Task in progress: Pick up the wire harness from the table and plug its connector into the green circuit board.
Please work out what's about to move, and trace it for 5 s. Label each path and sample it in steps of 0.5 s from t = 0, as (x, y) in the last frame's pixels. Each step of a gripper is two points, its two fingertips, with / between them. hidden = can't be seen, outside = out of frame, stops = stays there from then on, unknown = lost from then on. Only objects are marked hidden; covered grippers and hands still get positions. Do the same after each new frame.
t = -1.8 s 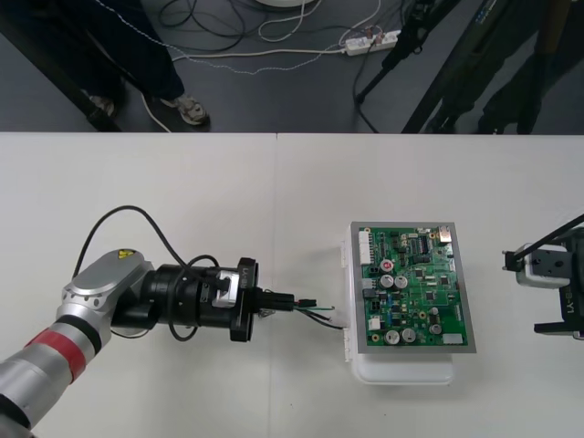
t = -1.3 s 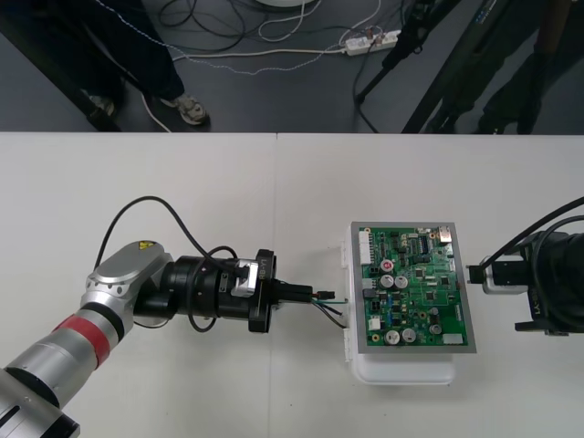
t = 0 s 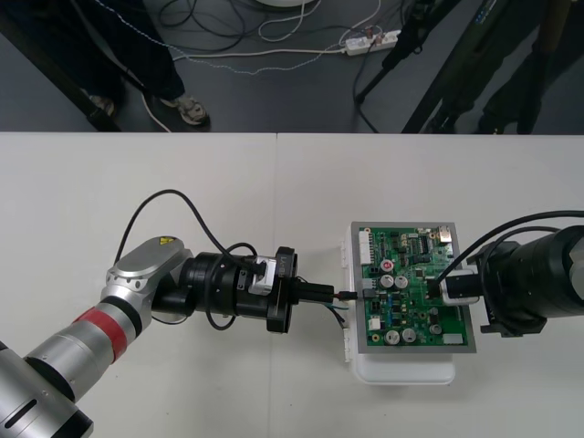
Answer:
robot's left gripper: (327, 302)/(328, 300) (329, 298)/(329, 297) (329, 301)/(329, 300) (330, 299)/(330, 298) (335, 298)/(335, 297) (336, 299)/(336, 298) (336, 299)/(336, 298) (340, 299)/(340, 298) (344, 299)/(344, 298) (344, 299)/(344, 298) (343, 324)/(349, 270)

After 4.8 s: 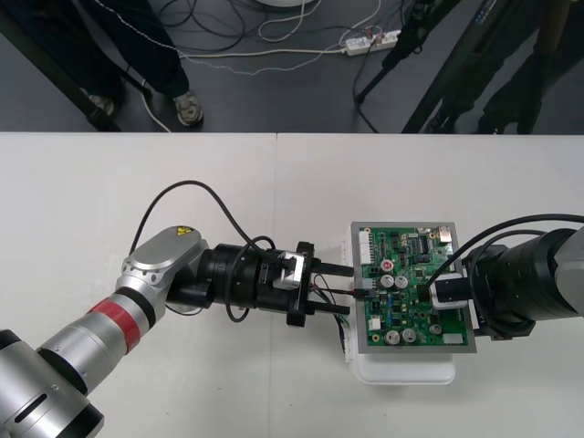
robot's left gripper: (344, 313)/(347, 282) (342, 325)/(348, 263) (301, 317)/(311, 256) (235, 326)/(252, 262) (162, 307)/(188, 238) (112, 294)/(146, 220) (83, 310)/(120, 231) (68, 352)/(108, 267) (71, 357)/(110, 272) stops
robot's right gripper: (474, 323)/(461, 265) (478, 324)/(464, 266) (504, 305)/(496, 245) (543, 291)/(538, 229) (555, 281)/(550, 214) (565, 273)/(556, 198) (570, 285)/(560, 210) (560, 301)/(547, 225) (557, 314)/(542, 238) (555, 315)/(539, 238) (545, 318)/(530, 239)

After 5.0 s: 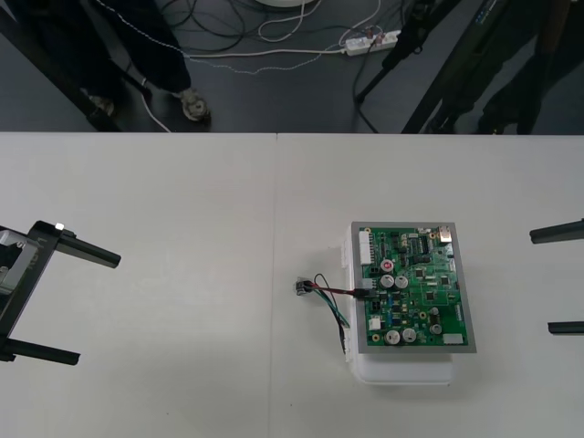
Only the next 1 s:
robot's right gripper: (545, 318)/(530, 239) (538, 327)/(523, 247) (539, 340)/(522, 261)

